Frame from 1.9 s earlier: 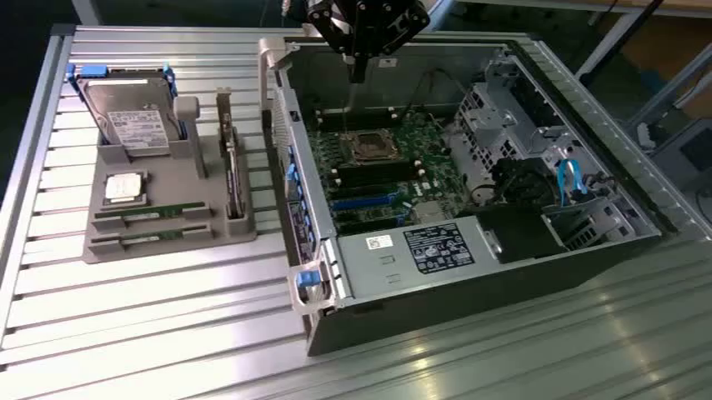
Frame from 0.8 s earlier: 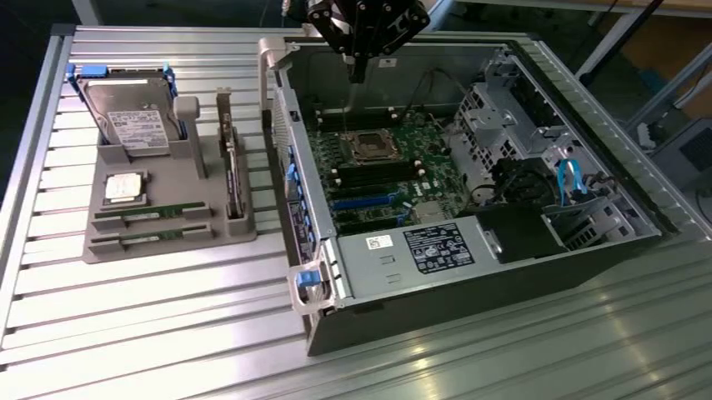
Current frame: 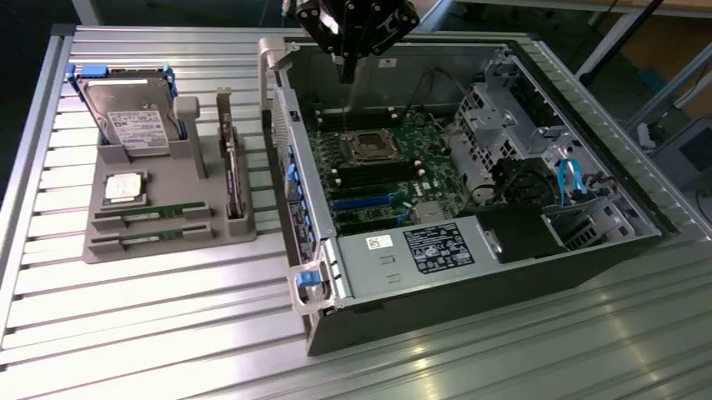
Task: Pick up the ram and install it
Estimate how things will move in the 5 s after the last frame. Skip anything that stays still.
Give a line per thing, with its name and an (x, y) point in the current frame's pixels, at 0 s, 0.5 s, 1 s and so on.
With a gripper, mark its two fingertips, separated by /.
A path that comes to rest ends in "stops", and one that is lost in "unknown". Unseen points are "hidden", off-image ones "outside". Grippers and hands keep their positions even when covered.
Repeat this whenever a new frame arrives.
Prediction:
gripper: (343, 82)/(350, 82) (332, 82)/(339, 82) (322, 83)/(330, 83) (312, 83)/(320, 83) (298, 83)/(306, 83) (287, 84)/(295, 84) (279, 84)/(287, 84) (278, 84)/(286, 84) (274, 84)/(281, 84) (268, 85)/(276, 85) (264, 85)/(271, 85)

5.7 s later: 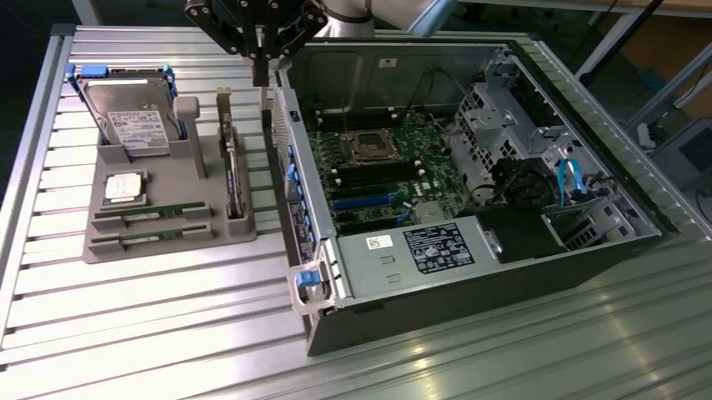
gripper: (257, 86)/(265, 86) (239, 86)/(248, 86) (222, 87)/(230, 87) (204, 88)/(213, 88) (187, 89)/(196, 89) (171, 90)/(180, 90) (156, 90)/(165, 90) (140, 91)/(149, 91) (132, 92)/(141, 92) stops

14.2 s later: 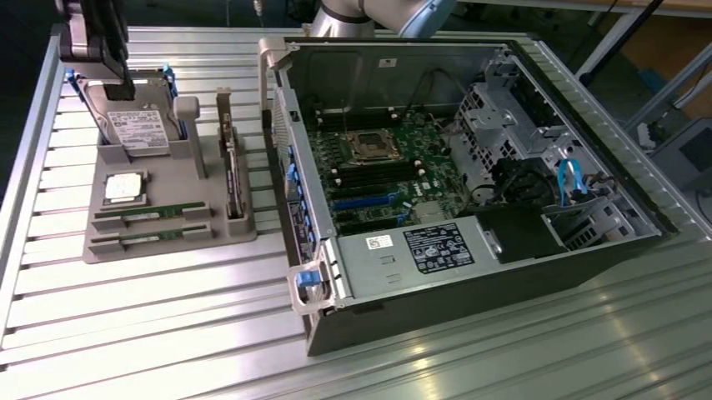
gripper: (120, 99)/(122, 94) (121, 100)/(123, 96) (121, 101)/(123, 97) (122, 103)/(123, 98) (122, 103)/(123, 99) (122, 105)/(123, 101) (123, 108)/(124, 104) (126, 115)/(127, 111) (129, 122)/(130, 117) (132, 128)/(133, 124) (135, 135)/(136, 131)

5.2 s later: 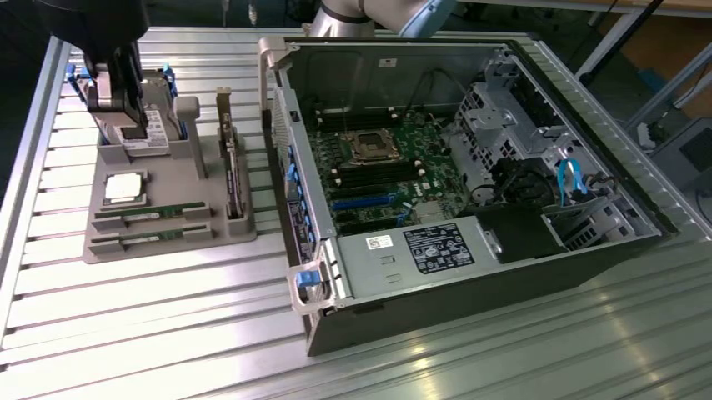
gripper: (136, 138)/(137, 133) (138, 145)/(140, 140) (141, 152)/(142, 147) (144, 159)/(145, 155) (147, 166)/(148, 162) (149, 171)/(150, 167) (150, 175)/(152, 170) (151, 177)/(152, 172) stops

